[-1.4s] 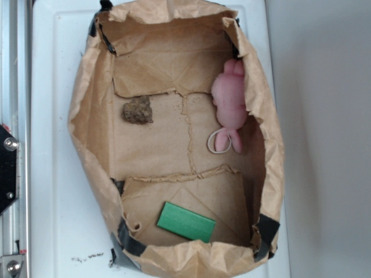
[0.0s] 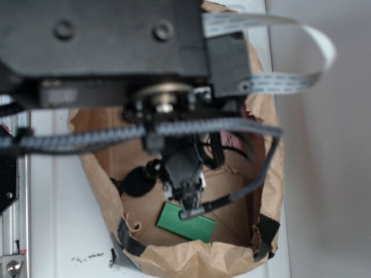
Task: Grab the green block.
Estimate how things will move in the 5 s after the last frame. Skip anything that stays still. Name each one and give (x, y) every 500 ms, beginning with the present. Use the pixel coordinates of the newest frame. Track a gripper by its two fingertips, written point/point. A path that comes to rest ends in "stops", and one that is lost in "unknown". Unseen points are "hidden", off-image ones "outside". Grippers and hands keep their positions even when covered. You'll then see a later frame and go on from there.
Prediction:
green block: (186, 222) (186, 222) (186, 222) (186, 222) (186, 222) (186, 222) (188, 215) (190, 212) (190, 212) (190, 212) hidden
black robot gripper: (187, 188)/(168, 64) (181, 175)/(167, 83) (178, 206)/(177, 118) (174, 232)/(178, 148) (174, 237)/(177, 157) (173, 251)/(174, 172) (170, 253)/(173, 176) (165, 240)/(174, 165) (170, 233)/(187, 159) (196, 234)/(205, 169) (203, 230)/(209, 184)

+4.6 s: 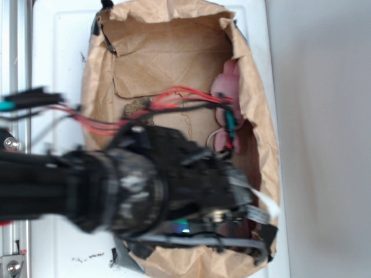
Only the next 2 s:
black robot gripper: (201, 235)/(209, 171) (203, 228)/(210, 188) (191, 214)/(196, 188) (200, 201)/(203, 169) (208, 188)/(210, 150)

